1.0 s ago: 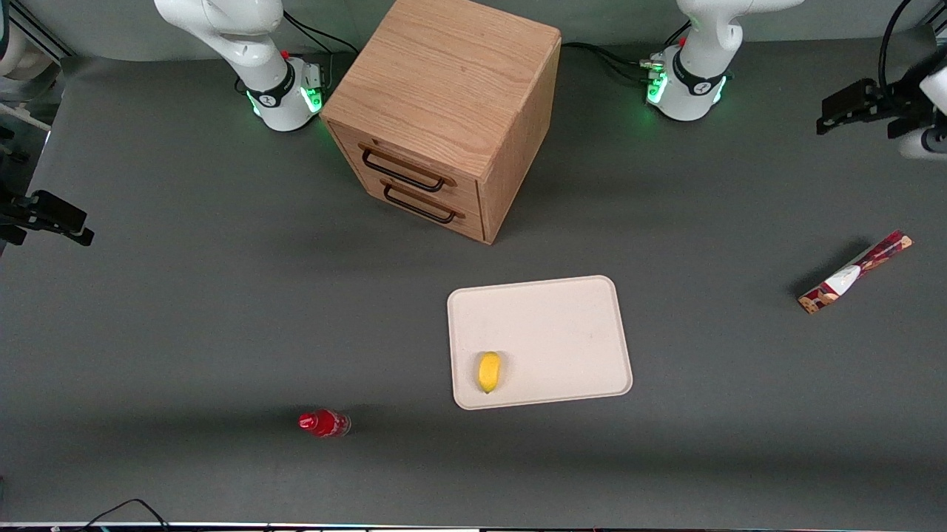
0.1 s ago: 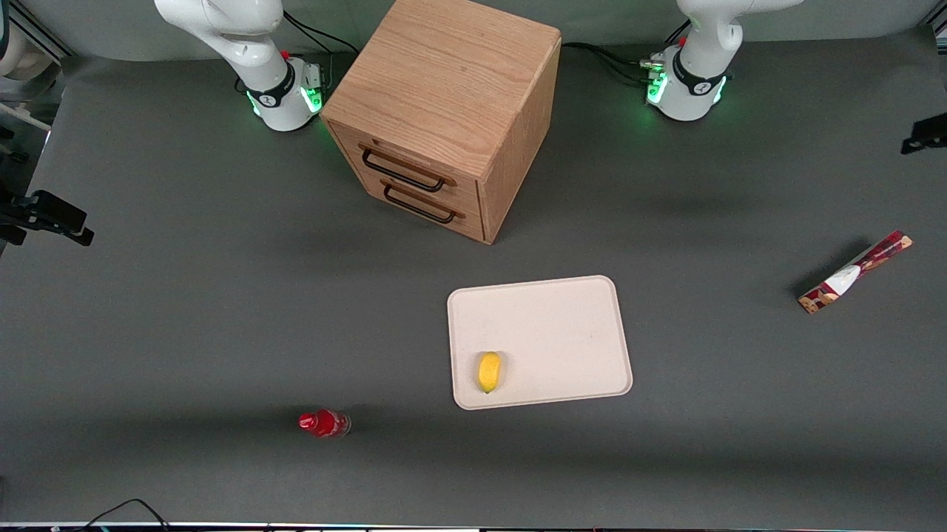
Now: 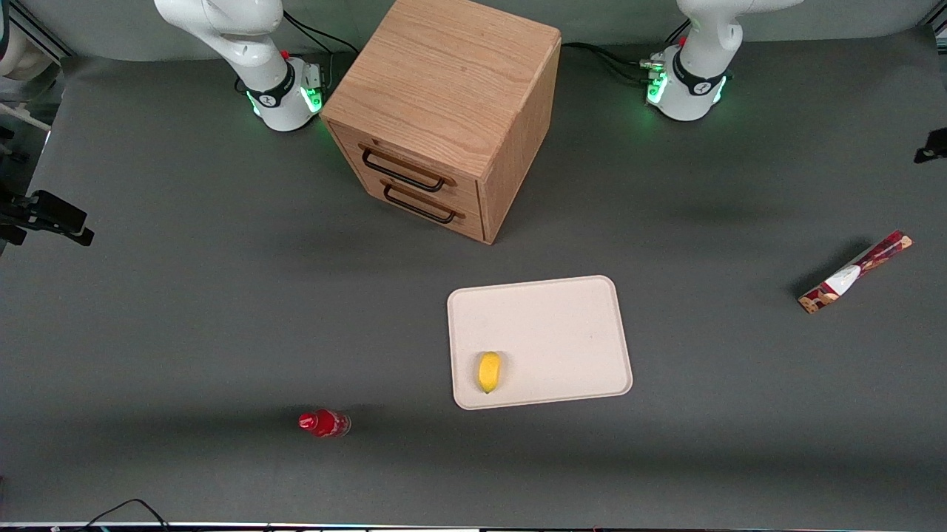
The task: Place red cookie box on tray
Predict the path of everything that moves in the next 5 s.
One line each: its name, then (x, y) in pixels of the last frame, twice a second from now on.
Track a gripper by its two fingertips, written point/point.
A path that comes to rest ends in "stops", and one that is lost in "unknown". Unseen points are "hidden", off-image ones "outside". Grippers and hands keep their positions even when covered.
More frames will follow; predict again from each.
red cookie box: (854, 272) (854, 272) (854, 272) (856, 273) (873, 283) (882, 276) (777, 282) (671, 288) (628, 317) (612, 331) (604, 331)
gripper: (915, 156)/outside (888, 209)/(927, 236) (848, 245)/(880, 273) (848, 266)/(858, 274) (871, 280)/(873, 281) (888, 269)/(890, 270) (802, 246)/(805, 247) (670, 272)/(672, 272) (617, 323)/(619, 323) (610, 334)/(613, 333) (603, 327)/(632, 321)

